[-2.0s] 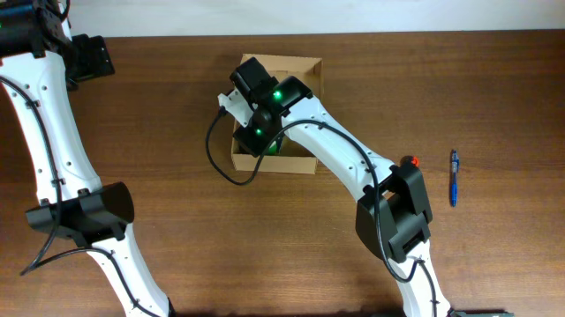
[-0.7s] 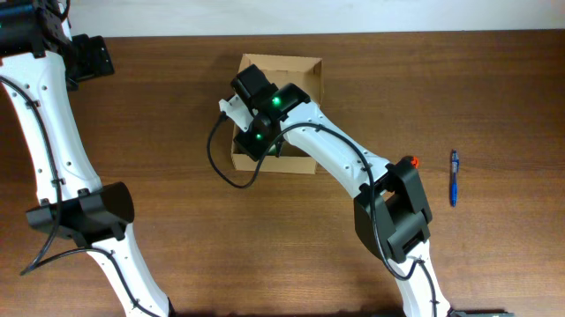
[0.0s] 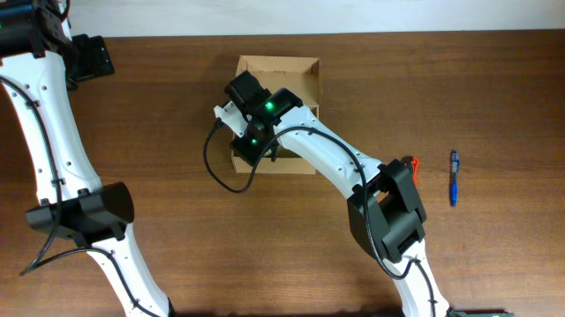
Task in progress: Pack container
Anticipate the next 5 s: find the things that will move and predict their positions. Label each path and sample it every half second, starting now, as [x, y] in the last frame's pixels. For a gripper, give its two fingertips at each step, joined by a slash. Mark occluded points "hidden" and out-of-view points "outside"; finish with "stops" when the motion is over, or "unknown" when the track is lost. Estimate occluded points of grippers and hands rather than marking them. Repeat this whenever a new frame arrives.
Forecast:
robot's right gripper: [244, 151]/[245, 151] [245, 153]/[253, 143] [255, 133]/[268, 119] [285, 106]/[301, 93] [391, 127]/[414, 123] [390, 174]/[412, 174] [364, 172]/[387, 171] [350, 178]/[372, 176] [347, 176]/[370, 177] [349, 177]/[372, 178] [349, 178]/[361, 179]

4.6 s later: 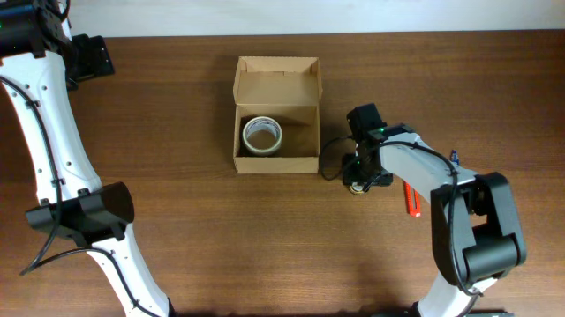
yellow correction tape dispenser: [358, 177] [356, 180] [356, 180] [356, 180] [360, 176] [366, 171] [369, 145] [373, 115] [352, 101] hidden [296, 131]
robot's right gripper: [348, 179]/[371, 180] [349, 178]/[361, 178] [350, 178]/[360, 178] [350, 178]/[360, 178] [359, 174]/[368, 174] [361, 167]/[371, 167] [364, 139]/[373, 138] [364, 106]/[374, 105] [318, 100]/[329, 97] [290, 109]/[300, 106] [287, 126]/[297, 124]

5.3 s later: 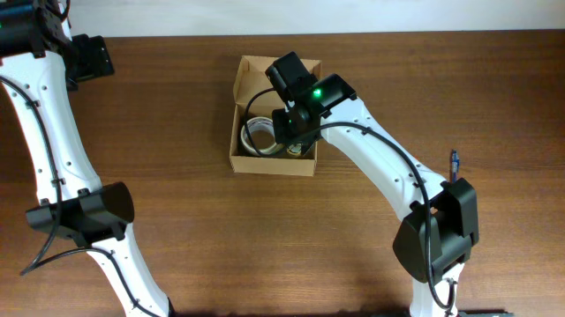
robot's right gripper: [286, 134]/[296, 132] [288, 130]/[298, 130] [289, 131]/[298, 131] [292, 140]/[301, 140] [294, 138]/[309, 138] [293, 137]/[310, 137] [293, 113]/[312, 111] [385, 80]/[413, 79] [443, 159]/[474, 166] [418, 178]/[445, 183] [401, 177]/[425, 179]

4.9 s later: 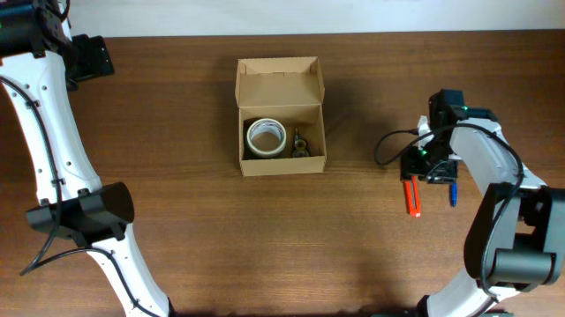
orange box cutter: [411, 186] [411, 186] [404, 184] [412, 163] [407, 136] [354, 108] [317, 110] [306, 115] [300, 123] [296, 130] [291, 141]
robot's right gripper: [402, 178]/[426, 180] [397, 184]/[420, 185] [400, 187]/[406, 187] [404, 179]/[408, 179] [407, 138]/[411, 137] [342, 107]/[345, 106] [309, 114]/[312, 114] [305, 120]/[307, 120] [297, 126]/[299, 125] [296, 133]/[298, 131] [288, 145]/[289, 143]

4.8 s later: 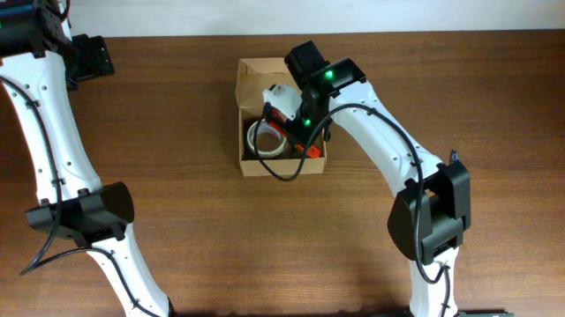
cardboard box: [281, 116] [282, 119] [288, 132] stops
white tape roll: [267, 138] [266, 141] [268, 149] [268, 149] [268, 151] [267, 152] [267, 152] [266, 151] [263, 144] stops
yellow correction tape dispenser: [300, 144] hidden hidden hidden hidden hidden hidden hidden [299, 169] stops
orange box cutter: [293, 135] [289, 151] [291, 170] [290, 170] [288, 173] [288, 175] [288, 175] hidden hidden hidden hidden
robot's right gripper: [291, 139]/[293, 137] [287, 151]/[288, 149] [291, 172]/[291, 170] [289, 170]/[290, 168] [286, 175]/[286, 173] [286, 177]/[286, 175] [287, 180]/[288, 170] [283, 179]/[287, 162] [291, 135]/[297, 126] [379, 107]/[382, 106] [444, 174]/[447, 175]

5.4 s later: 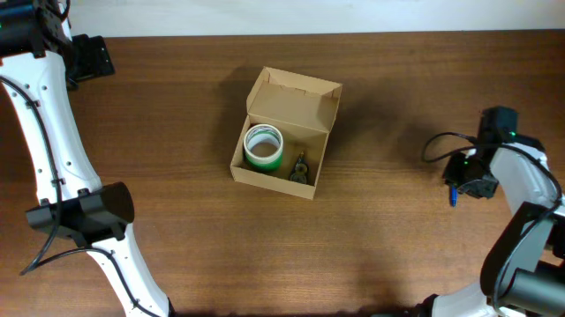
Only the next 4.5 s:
blue pen: [454, 178] [454, 178] [454, 178] [453, 174] [438, 161] [423, 148] [352, 141] [297, 151] [285, 153] [282, 165]
robot's right gripper: [452, 183]/[464, 188] [454, 164]/[471, 172] [449, 171]/[462, 177] [455, 176]/[456, 176] [448, 174]/[448, 174] [416, 142]/[417, 142] [336, 123]/[336, 122] [290, 150]/[290, 150] [279, 153]/[279, 153] [277, 165]/[277, 165]

